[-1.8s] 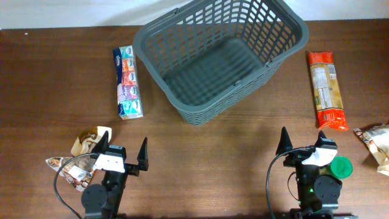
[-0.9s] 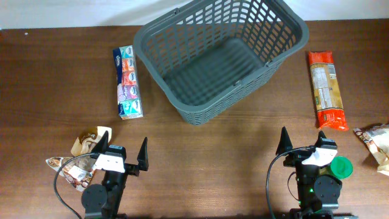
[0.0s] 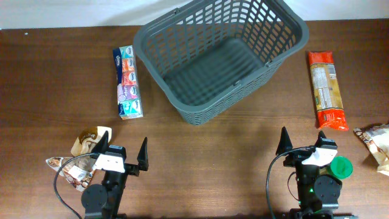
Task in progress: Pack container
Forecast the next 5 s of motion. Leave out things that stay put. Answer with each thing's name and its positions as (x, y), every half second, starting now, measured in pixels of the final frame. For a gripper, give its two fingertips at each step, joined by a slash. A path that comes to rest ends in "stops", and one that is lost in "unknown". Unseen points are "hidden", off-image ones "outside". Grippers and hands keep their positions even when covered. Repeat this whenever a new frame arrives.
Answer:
robot's left gripper: (113, 133)/(145, 139) (112, 133)/(144, 138) (124, 131)/(154, 142) (138, 135)/(165, 152) (128, 123)/(159, 142) (93, 116)/(130, 120) (115, 118)/(153, 125) (190, 123)/(226, 151) (207, 127)/(239, 154) (227, 143)/(229, 144) (233, 133)/(233, 133)
robot's right gripper: (286, 128)/(317, 132) (286, 128)/(317, 132) (283, 129)/(315, 131) (275, 132)/(307, 128) (292, 106)/(330, 103) (313, 89)/(357, 90) (317, 52)/(364, 52) (302, 35)/(344, 31) (301, 1)/outside (290, 12)/(293, 12) (300, 20)/(300, 20)

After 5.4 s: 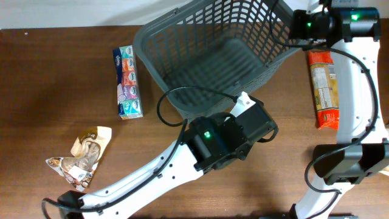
grey plastic basket: (219, 57) (219, 57) (219, 57) (221, 54) (222, 50) (224, 46) stops
robot's left gripper: (235, 131)/(235, 131) (234, 123)/(234, 123) (221, 112)/(221, 112) (205, 107)/(205, 107) (188, 101)/(188, 101) (174, 94)/(174, 94) (164, 91)/(164, 91) (153, 86)/(153, 86) (108, 101)/(108, 101) (111, 101)/(111, 101) (109, 106)/(109, 106)
robot's right gripper: (295, 27)/(295, 27) (292, 33)/(292, 33) (292, 39)/(292, 39) (291, 45)/(291, 45) (275, 53)/(275, 53) (271, 57)/(271, 57) (266, 59)/(266, 59) (281, 25)/(281, 25) outside (363, 21)/(363, 21) (334, 28)/(334, 28)

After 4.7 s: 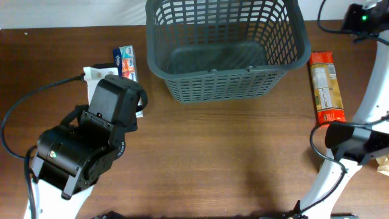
grey plastic basket: (226, 46) (226, 46) (226, 46) (226, 46) (221, 46) (217, 47) (212, 47) stops
robot's left gripper: (110, 104)/(110, 104) (110, 105)/(110, 105) (110, 105)/(110, 105) (110, 105)/(110, 105) (110, 105)/(110, 105) (110, 105)/(110, 105) (110, 106)/(110, 106) (110, 106)/(110, 106) (110, 106)/(110, 106) (82, 104)/(84, 103) (6, 132)/(50, 109)
robot's right gripper: (347, 27)/(347, 27) (328, 26)/(328, 26) (305, 28)/(305, 28) (304, 33)/(304, 33) (295, 32)/(295, 32) (292, 33)/(292, 33) (289, 33)/(289, 33) (288, 35)/(288, 35) (295, 32)/(295, 32) (350, 40)/(350, 40) (353, 31)/outside

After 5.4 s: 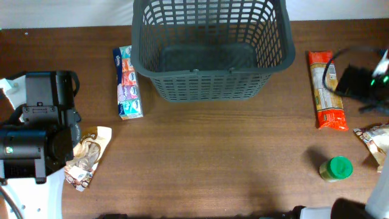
robot's left gripper: (10, 134)/(54, 110) (27, 131)/(70, 109) stops
robot's right gripper: (341, 91)/(382, 107) (356, 141)/outside (338, 143)/(366, 170) (336, 147)/(360, 174) (337, 153)/(357, 182) (336, 151)/(356, 180) (334, 152)/(353, 179) (331, 153)/(351, 180) (326, 157)/(345, 184) stops

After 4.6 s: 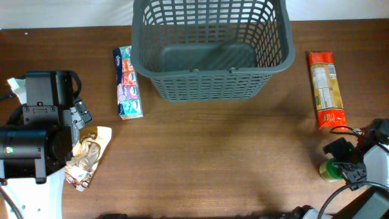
small jar with green lid: (336, 169) (336, 169) (336, 169) (336, 169) (336, 169) (336, 169) (335, 169) (344, 160) (370, 116) hidden hidden
robot's right gripper: (328, 155)/(346, 182) (327, 155)/(345, 181) (325, 156)/(344, 182) (323, 158)/(341, 184) (324, 158)/(341, 184) (325, 159)/(340, 182) (327, 162)/(338, 179) (329, 162)/(340, 178) (374, 84)/(384, 102) outside (231, 13)/(248, 19)

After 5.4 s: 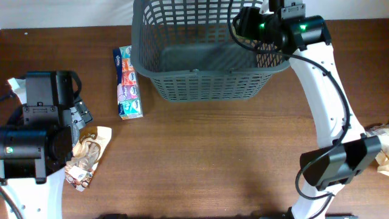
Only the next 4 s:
robot's right gripper: (236, 23)/(254, 27) (227, 42)/(244, 44) (226, 57)/(243, 58) (227, 66)/(244, 66) (227, 72)/(244, 72) (223, 72)/(249, 72) (223, 39)/(253, 39) (274, 4)/(312, 9) (351, 15)/outside

